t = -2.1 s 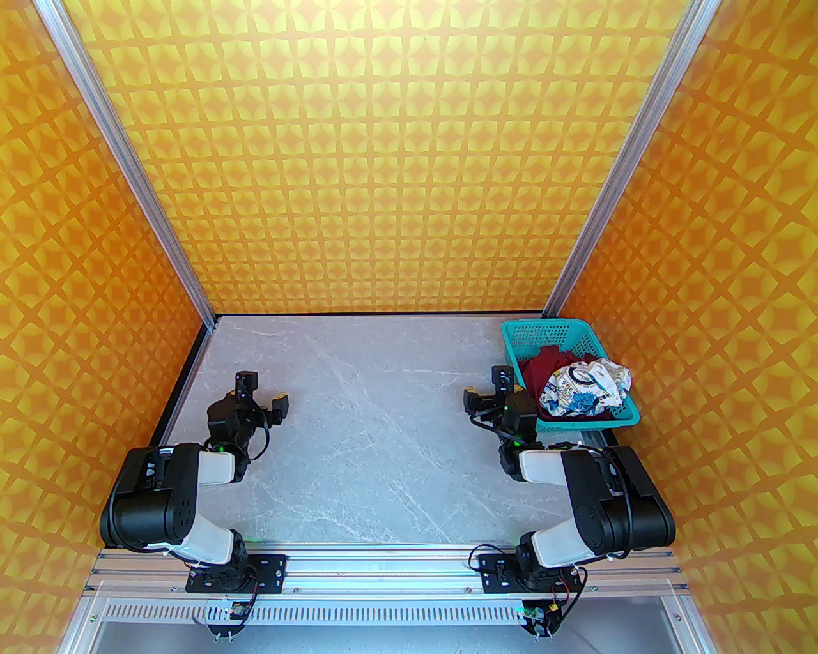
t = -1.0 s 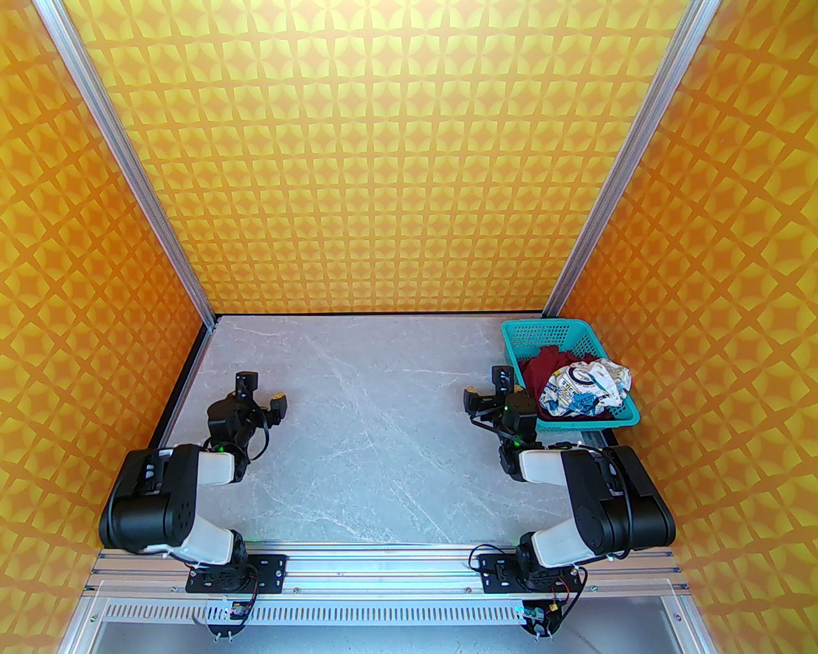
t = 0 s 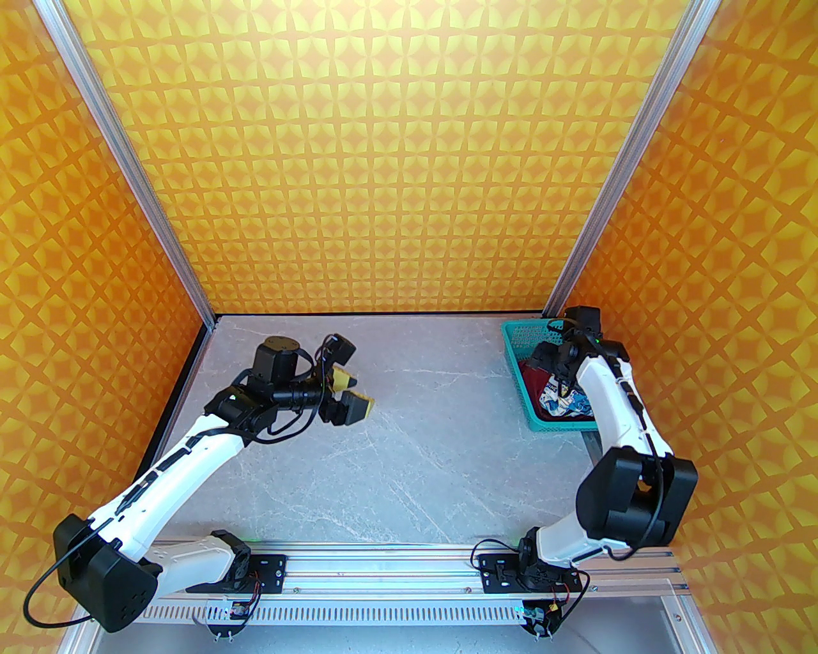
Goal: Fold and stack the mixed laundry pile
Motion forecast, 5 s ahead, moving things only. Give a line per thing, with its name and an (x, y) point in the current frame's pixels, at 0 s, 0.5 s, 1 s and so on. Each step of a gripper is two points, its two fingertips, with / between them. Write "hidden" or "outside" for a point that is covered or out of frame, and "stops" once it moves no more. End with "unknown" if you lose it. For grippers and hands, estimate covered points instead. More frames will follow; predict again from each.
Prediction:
dark red t-shirt: (555, 378) (555, 378) (554, 378) (552, 362) (545, 326) (528, 291) (480, 321) (425, 368) (369, 415) stops
white printed garment: (584, 387) (584, 387) (586, 385) (589, 377) (572, 371) (521, 380) (493, 387) (470, 394) (447, 401) (444, 399) (550, 291)
right gripper: (532, 358)/(565, 365) (542, 351)/(570, 360) (529, 352)/(547, 358) (549, 321)/(554, 325) (572, 254)/(575, 258) (564, 188)/(567, 194) (528, 242)/(531, 251) (486, 326)/(489, 338) (444, 410)/(447, 425) (447, 391)/(450, 397) (546, 262)/(550, 267)

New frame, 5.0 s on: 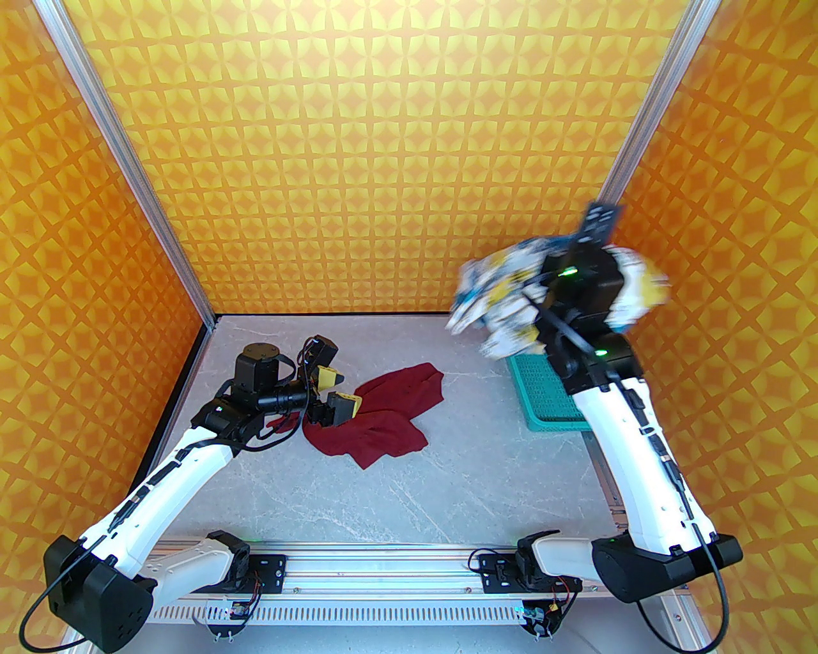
dark red t-shirt: (369, 415) (369, 415) (369, 415) (369, 415) (369, 415) (366, 411) (388, 391) (395, 392) (386, 412) (381, 432) (378, 441)
white printed garment: (550, 291) (554, 326) (558, 360) (560, 374) stops
left gripper: (344, 378)/(360, 400) (338, 385)/(353, 402) (333, 392)/(346, 405) (363, 422)/(371, 438) (419, 436)/(414, 450) (413, 427)/(408, 434) (359, 385)/(358, 390) (291, 333)/(292, 340) (280, 344)/(282, 354) (306, 393)/(308, 407) (314, 431)/(315, 444)
right gripper: (546, 262)/(550, 267) (514, 298)/(518, 308) (483, 334)/(486, 349) (436, 390)/(433, 407) (436, 384)/(433, 397) (439, 375)/(438, 382) (466, 340)/(465, 345) (516, 304)/(514, 310) (516, 335)/(514, 344) (480, 403)/(477, 418) (472, 452)/(468, 469)

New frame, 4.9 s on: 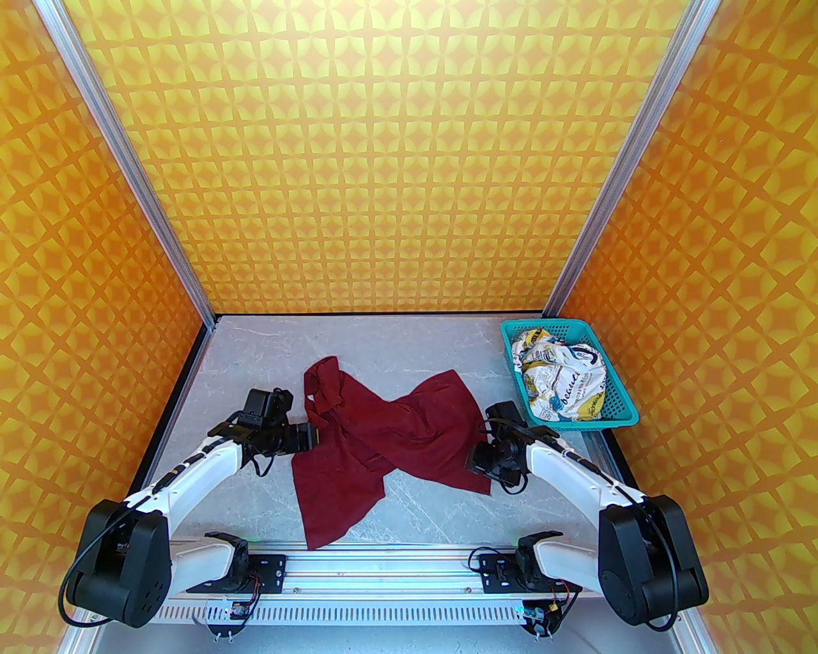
dark red t-shirt: (378, 441) (378, 441) (369, 437) (369, 434) (371, 431) (372, 427) (380, 412) (373, 391) (363, 384) (378, 328) (374, 292)
left gripper: (314, 429)/(316, 443) (313, 445)/(313, 450) (310, 434)/(311, 444) (311, 440)/(313, 452) (313, 449)/(317, 463) (314, 455)/(319, 470) (309, 429)/(313, 439) (275, 387)/(278, 392) (237, 309)/(241, 316) (249, 227)/(252, 234) (245, 233)/(250, 241)
right gripper: (472, 451)/(468, 469) (474, 462)/(473, 468) (470, 350)/(468, 356) (465, 349)/(462, 357) (460, 365)/(456, 376) (455, 380)/(450, 394) (460, 368)/(457, 376) (488, 343)/(487, 349) (524, 301)/(522, 307) (516, 244)/(515, 251) (514, 250)/(510, 258)

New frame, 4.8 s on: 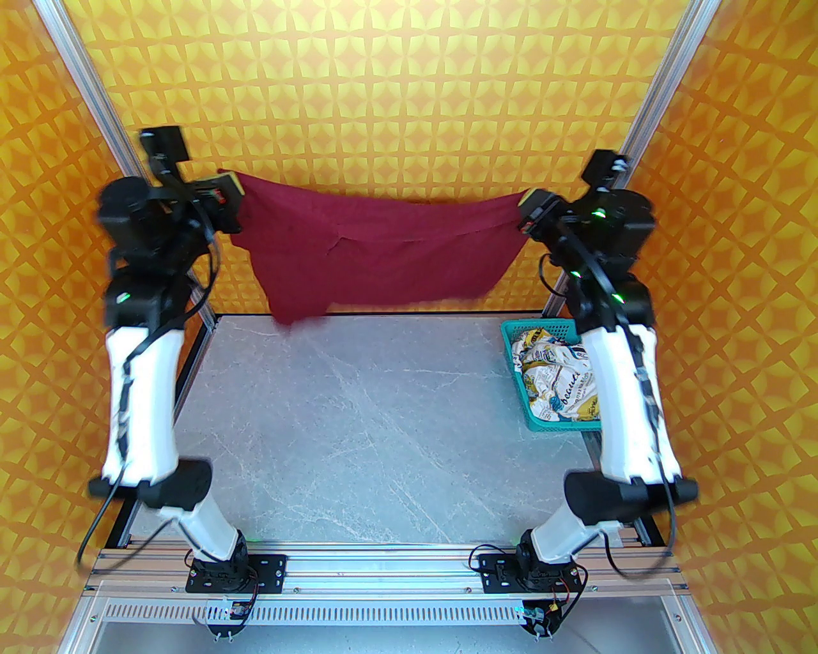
dark red t-shirt: (374, 247) (373, 343) (372, 421) (372, 422) (372, 423) (372, 416) (372, 407) stops
left gripper: (233, 175)/(236, 181) (260, 299)/(266, 310) (288, 395)/(295, 409) (321, 378)/(325, 391) (330, 357)/(333, 368) (335, 338)/(337, 344) (335, 332)/(337, 340) (295, 392)/(298, 406) (281, 459)/(288, 474) (280, 475)/(281, 483) (284, 469)/(286, 474)
right gripper: (525, 194)/(523, 201) (501, 313)/(497, 324) (478, 404)/(472, 418) (458, 378)/(452, 393) (457, 349)/(454, 363) (453, 335)/(452, 343) (455, 331)/(452, 340) (479, 370)/(474, 384) (483, 438)/(478, 453) (487, 450)/(482, 464) (490, 463)/(487, 472)

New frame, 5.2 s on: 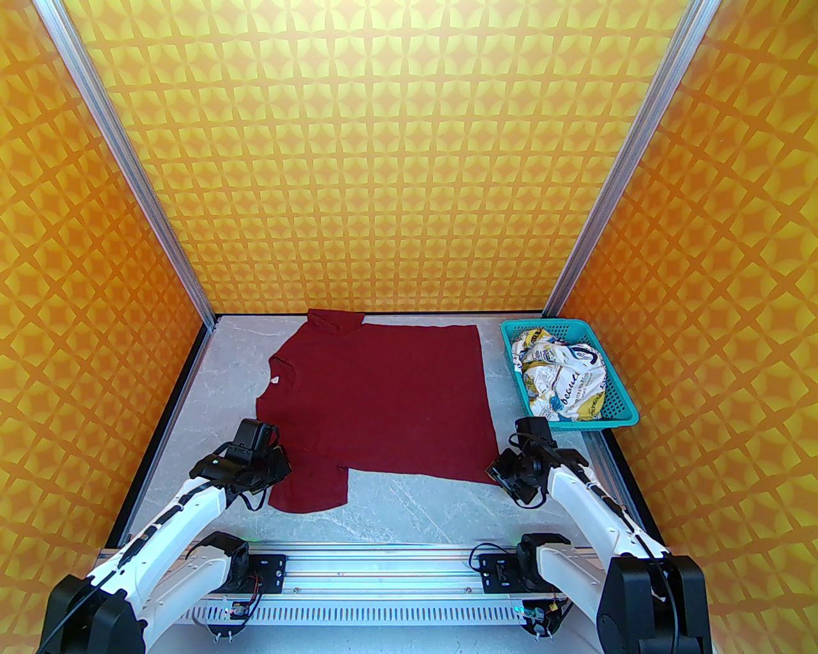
dark red t-shirt: (372, 407) (372, 405) (372, 402) (376, 390) (377, 381) (377, 378) stops
left gripper: (286, 466)/(288, 470) (286, 454)/(287, 458) (285, 442)/(286, 446) (284, 411)/(285, 415) (284, 391)/(285, 395) (285, 382)/(287, 386) (287, 379)/(287, 385) (284, 373)/(285, 383) (289, 397)/(288, 410) (272, 388)/(270, 396) (305, 406)/(306, 416)
right gripper: (491, 469)/(489, 475) (493, 458)/(491, 463) (495, 447)/(493, 451) (494, 424)/(492, 428) (491, 407)/(490, 411) (487, 396)/(486, 400) (484, 387)/(482, 393) (483, 377)/(479, 387) (465, 387)/(461, 399) stops

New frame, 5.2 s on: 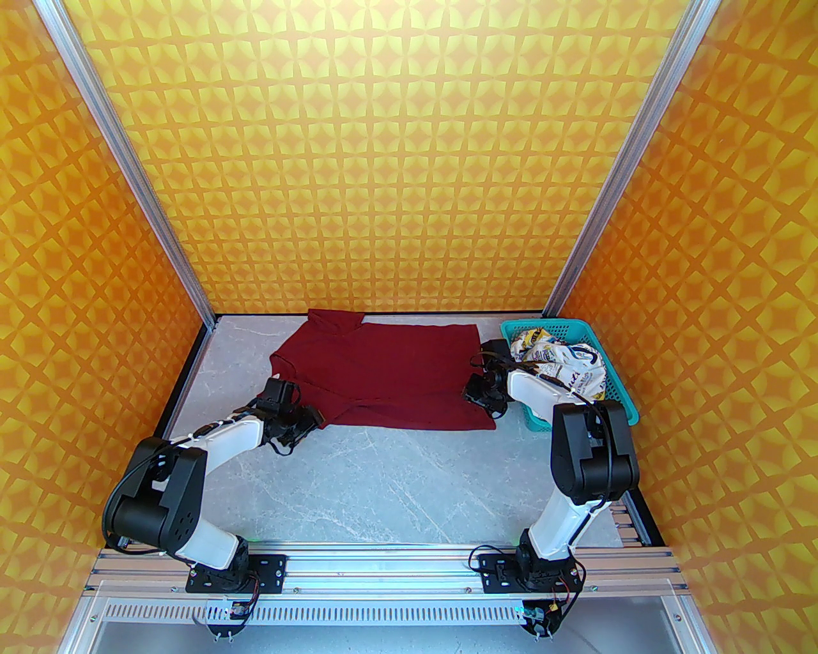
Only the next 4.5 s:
dark red t-shirt: (377, 373) (377, 373) (377, 373) (377, 373) (377, 373) (377, 373) (377, 373) (377, 373) (373, 375) (368, 397)
left gripper: (318, 413)/(321, 424) (326, 397)/(328, 406) (334, 382)/(334, 389) (341, 367)/(341, 373) (339, 359)/(341, 371) (324, 384)/(325, 395) (321, 371)/(321, 377) (317, 353)/(319, 365) (299, 383)/(299, 392) (285, 423)/(284, 431)
right gripper: (469, 388)/(465, 397) (468, 389)/(464, 398) (467, 389)/(463, 398) (467, 389)/(463, 398) (468, 389)/(464, 398) (466, 391)/(462, 400) (465, 391)/(461, 400) (465, 391)/(461, 400) (461, 395)/(457, 404) (467, 419)/(463, 428)

